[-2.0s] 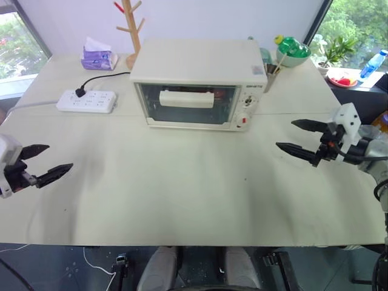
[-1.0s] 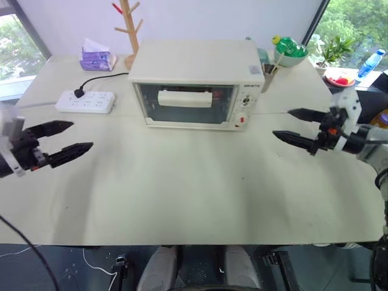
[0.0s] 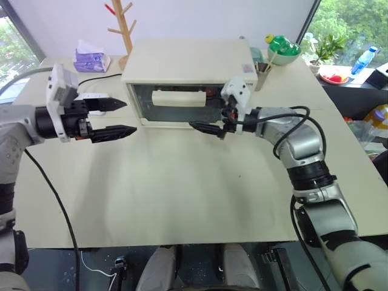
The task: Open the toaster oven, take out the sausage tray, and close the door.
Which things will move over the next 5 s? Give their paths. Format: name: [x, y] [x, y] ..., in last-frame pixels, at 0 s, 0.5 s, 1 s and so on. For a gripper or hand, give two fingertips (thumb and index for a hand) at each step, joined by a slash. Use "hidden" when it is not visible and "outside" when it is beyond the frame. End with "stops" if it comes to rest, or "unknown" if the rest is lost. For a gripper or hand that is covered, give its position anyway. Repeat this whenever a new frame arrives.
glass toaster oven door with white handle: [180, 104] [177, 108] [174, 117] [173, 120] [175, 121] [176, 123] [178, 134] [183, 145] stops
left gripper: [127, 104]/[137, 129] [124, 90]/[137, 113] [135, 78]/[148, 98] [143, 84]/[152, 99] [147, 95]/[151, 105] [151, 105]/[151, 112] [157, 127]/[154, 129] [163, 142]/[160, 145] [162, 146]/[159, 148] [132, 116]/[143, 131] [118, 110]/[134, 127]
right gripper: [202, 102]/[189, 123] [196, 110]/[182, 135] [192, 124]/[178, 147] [197, 130]/[183, 152] [207, 134]/[194, 156] [217, 138]/[205, 160] [240, 134]/[227, 155] [260, 123]/[244, 142] [262, 120]/[246, 138] [254, 116]/[238, 135] [235, 110]/[219, 132]

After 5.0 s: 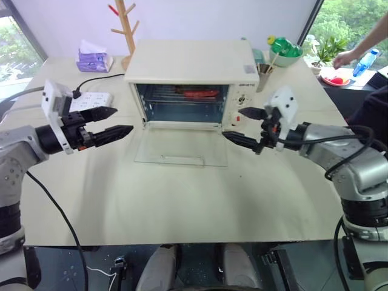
glass toaster oven door with white handle: [182, 146] [180, 146] [176, 145] [175, 145] [171, 146] [170, 146] [170, 146] [169, 146] [168, 146] stops
ridged metal baking tray: [183, 93] [181, 93] [176, 93] [174, 93] [170, 93] [169, 94] [168, 95] [167, 99] [166, 102] stops
red sausage: [201, 93] [199, 94] [193, 93] [192, 93] [187, 93] [187, 93] [186, 95] [185, 100] [184, 104] [181, 104] [182, 102]
red sausage: hidden hidden [311, 62] [342, 56] [361, 66] [368, 68] [371, 71] [372, 72] [372, 73] [367, 73] [367, 72]
left gripper: [118, 110]/[134, 127] [120, 109]/[136, 126] [122, 107]/[139, 125] [124, 103]/[141, 120] [129, 107]/[143, 124] [128, 105]/[140, 119] [131, 102]/[143, 118] stops
right gripper: [238, 110]/[221, 133] [196, 108]/[184, 123] [174, 101]/[172, 113] [162, 92]/[163, 110] [167, 95]/[166, 111] [167, 97]/[166, 109] [167, 100]/[167, 104] [166, 107]/[167, 110] [164, 111]/[165, 115] [159, 110]/[161, 116] [154, 107]/[156, 119]
human hand: [338, 65]/[335, 68] [314, 73]/[311, 70] [313, 62]/[308, 61] [342, 54]/[335, 58] [361, 64]/[356, 62] [369, 66]/[363, 63] [372, 69]/[366, 66] [373, 71]/[367, 67] [373, 73]/[365, 69] [369, 73]/[360, 70] [368, 71]/[360, 69]

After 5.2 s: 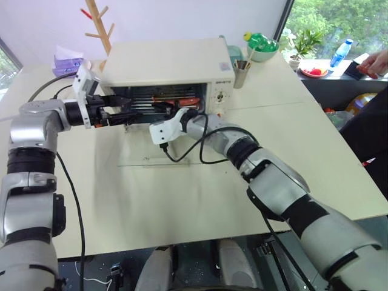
glass toaster oven door with white handle: [166, 147] [166, 147] [167, 147] [169, 146] [172, 145] [173, 145] [173, 145] [174, 145] [177, 146] stops
ridged metal baking tray: [164, 100] [164, 99] [164, 99] [166, 102] [173, 113] [180, 126] [187, 137] [187, 142] [185, 145] stops
red sausage: [182, 102] [182, 101] [181, 100] [184, 105] [192, 116] [200, 127] [208, 135] [209, 139] [207, 140] [207, 142] [211, 145]
red sausage: [367, 72] [365, 72] [366, 73] [369, 75] [372, 79] [374, 80] [375, 81] [372, 84] [366, 89] [358, 92] [348, 87]
left gripper: [132, 100]/[143, 115] [132, 100]/[143, 114] [133, 98]/[145, 112] [137, 98]/[148, 112] [142, 100]/[150, 114] [136, 107]/[144, 119] [124, 117]/[132, 127] [131, 132]/[134, 138] [152, 138]/[151, 145] [170, 144]/[165, 152] [168, 151]/[166, 154]
right gripper: [151, 105]/[154, 121] [152, 106]/[154, 115] [153, 108]/[155, 112] [156, 113]/[158, 117] [165, 128]/[168, 132] [175, 141]/[179, 146] [186, 151]/[190, 156] [187, 157]/[191, 161] [186, 159]/[190, 163] [186, 161]/[189, 165] [187, 157]/[191, 167]
human hand: [368, 71]/[360, 69] [367, 71]/[358, 68] [368, 72]/[359, 69] [370, 75]/[361, 72] [375, 78]/[365, 75] [377, 80]/[367, 76] [378, 81]/[368, 77] [374, 84]/[364, 80] [368, 89]/[358, 85] [360, 91]/[350, 89] [350, 86]/[341, 84]

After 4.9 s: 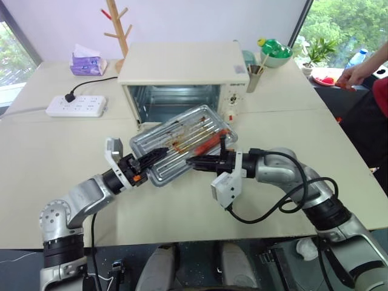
glass toaster oven door with white handle: [178, 146] [178, 146] [179, 146] [179, 147] [182, 132] [183, 114] [184, 105] [183, 105] [185, 105] [190, 104] [177, 105]
ridged metal baking tray: [183, 145] [170, 154] [144, 160] [67, 166] [57, 170] [59, 172] [83, 174] [133, 176] [171, 175] [188, 165] [181, 166]
red sausage: [211, 142] [201, 151] [179, 153] [105, 142] [92, 145] [93, 149] [119, 157] [169, 171] [202, 181] [216, 177] [207, 175]
red sausage: [346, 87] [352, 88] [350, 87] [348, 85] [349, 86] [350, 86] [352, 87] [353, 86] [357, 87] [362, 89] [346, 83]
left gripper: [169, 149]/[166, 152] [159, 158]/[157, 163] [135, 167]/[135, 172] [64, 181]/[65, 186] [54, 184]/[56, 189] [56, 185]/[57, 190] [77, 184]/[78, 189] [122, 180]/[120, 184] [156, 174]/[152, 177] [173, 162]/[169, 165] [156, 159]/[150, 163]
right gripper: [186, 160]/[189, 164] [201, 149]/[205, 169] [233, 140]/[228, 159] [237, 144]/[233, 155] [224, 134]/[224, 137] [215, 116]/[216, 119] [220, 139]/[219, 152] [241, 152]/[235, 180] [256, 161]/[247, 188] [267, 169]/[255, 195] [266, 164]/[253, 190]
human hand: [348, 85]/[338, 84] [354, 88]/[344, 85] [353, 87]/[343, 84] [350, 85]/[340, 82] [351, 86]/[341, 83] [352, 86]/[342, 84] [355, 87]/[344, 85] [355, 85]/[345, 83] [359, 86]/[349, 83] [364, 89]/[354, 86] [348, 82]/[338, 80]

